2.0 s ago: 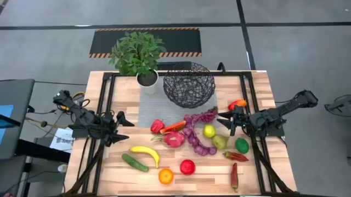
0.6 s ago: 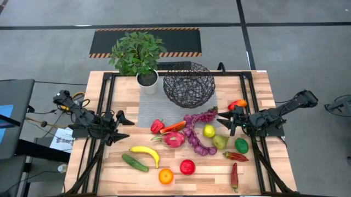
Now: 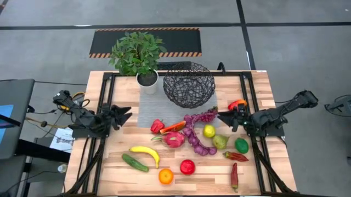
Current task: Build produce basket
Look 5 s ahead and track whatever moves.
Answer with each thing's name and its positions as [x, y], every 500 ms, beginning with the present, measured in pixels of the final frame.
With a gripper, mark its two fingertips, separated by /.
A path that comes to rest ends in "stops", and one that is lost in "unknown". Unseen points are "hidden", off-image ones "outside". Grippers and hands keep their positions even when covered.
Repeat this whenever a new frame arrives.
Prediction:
green pear: [220, 142] [220, 142] [220, 142] [220, 142] [220, 142] [221, 143] [229, 145] [232, 146] stops
left gripper: [132, 108]/[133, 113] [129, 105]/[131, 107] [119, 90]/[120, 91] [123, 93]/[124, 98] [124, 95]/[126, 101] [124, 95]/[126, 101] [124, 95]/[126, 101] [123, 93]/[125, 99] stops
right gripper: [218, 113]/[217, 117] [220, 103]/[220, 105] [241, 78]/[240, 85] [229, 91]/[224, 101] [217, 113]/[215, 124] [220, 133]/[219, 144] [224, 139]/[224, 149] [226, 139]/[227, 149] [229, 139]/[232, 148] [229, 142]/[233, 151] [230, 144]/[234, 153]

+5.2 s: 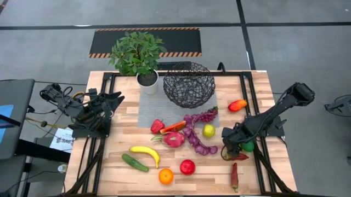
green pear: [232, 148] [229, 142] [205, 95] [198, 78] [199, 86] stops
left gripper: [122, 92]/[125, 97] [122, 92]/[125, 97] [122, 92]/[125, 97] [122, 93]/[125, 98] [122, 93]/[125, 98] [122, 93]/[125, 98] [122, 93]/[125, 98] [122, 93]/[125, 98] [122, 93]/[125, 98] [124, 97]/[127, 102] [127, 102]/[128, 108]
right gripper: [230, 144]/[235, 154] [227, 138]/[231, 148] [205, 90]/[204, 101] [197, 74]/[197, 84] [198, 81]/[198, 92] [198, 81]/[197, 92] [195, 75]/[195, 85] [216, 85]/[215, 97] [211, 123]/[209, 135] [196, 138]/[200, 150] [186, 157]/[191, 171]

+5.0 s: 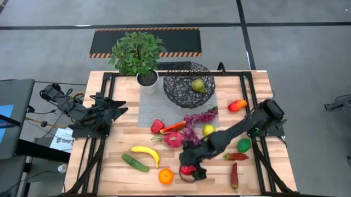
round red pomegranate: [188, 167] [188, 167] [188, 146] [189, 123] [191, 102] [195, 95] stops
right gripper: [186, 157]/[191, 171] [185, 160]/[190, 173] [187, 139]/[190, 152] [189, 117]/[190, 130] [191, 97]/[191, 109] [195, 90]/[193, 101] [196, 90]/[192, 101] [195, 90]/[191, 103] [187, 95]/[182, 107] [175, 102]/[172, 112] [164, 116]/[164, 127]

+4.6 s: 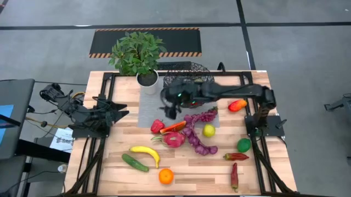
red bell pepper: [157, 126] [157, 126] [157, 127] [156, 128] [156, 124] [158, 112] [164, 97] [182, 71] [186, 73] [188, 74] [189, 74]
orange papaya slice: [173, 127] [173, 127] [174, 127] [174, 126] [174, 125] [175, 122] stops
right gripper: [172, 103]/[169, 114] [161, 120]/[162, 131] [159, 122]/[161, 132] [158, 123]/[161, 133] [158, 119]/[161, 129] [161, 107]/[162, 118] [167, 92]/[167, 102] [185, 67]/[186, 77] [189, 68]/[189, 78] [191, 70]/[190, 80] [192, 70]/[191, 79]

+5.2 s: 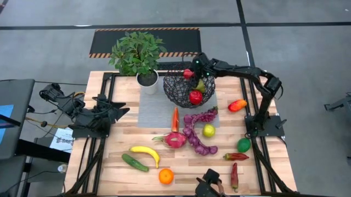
red bell pepper: [189, 73] [188, 77] [186, 80] stops
orange papaya slice: [175, 120] [175, 120] [175, 120] [175, 120] [175, 120] [174, 120] [169, 117] [171, 107] [185, 85] [195, 68] [195, 70]
right gripper: [192, 69]/[192, 79] [192, 69]/[193, 81] [195, 71]/[195, 84] [190, 93]/[191, 105] [178, 121]/[177, 132] [175, 122]/[173, 132] [172, 120]/[169, 128] [175, 109]/[172, 117] [189, 87]/[185, 93] [199, 69]/[194, 75] [198, 71]/[194, 77]

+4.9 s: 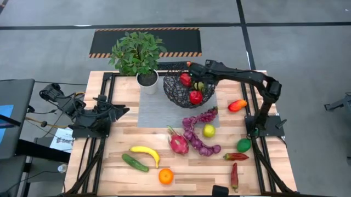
orange papaya slice: [195, 70] hidden hidden hidden [197, 77] stops
right gripper: [198, 70]/[194, 76] [198, 73]/[194, 79] [198, 73]/[194, 80] [200, 72]/[196, 80] [206, 80]/[205, 90] [196, 125]/[196, 136] [176, 135]/[174, 145] [175, 131]/[172, 140] [178, 130]/[174, 138] [179, 132]/[176, 139] [178, 137]/[176, 145]

